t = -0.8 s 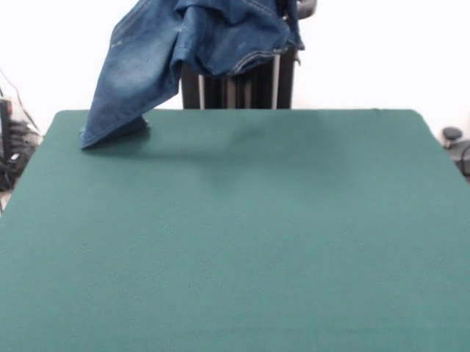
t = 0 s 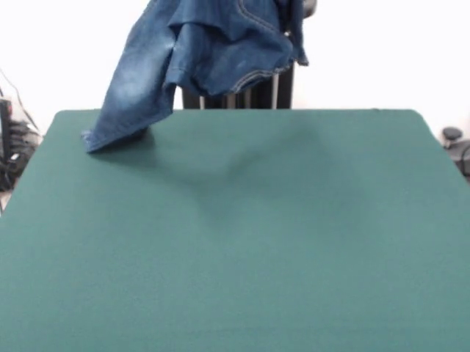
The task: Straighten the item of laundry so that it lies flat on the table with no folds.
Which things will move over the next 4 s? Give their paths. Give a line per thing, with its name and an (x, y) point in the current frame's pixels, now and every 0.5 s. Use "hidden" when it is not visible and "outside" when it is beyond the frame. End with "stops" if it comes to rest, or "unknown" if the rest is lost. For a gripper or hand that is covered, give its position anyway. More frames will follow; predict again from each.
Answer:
blue denim jeans: (192, 57) (221, 65) (217, 65) (235, 160) (242, 180) stops

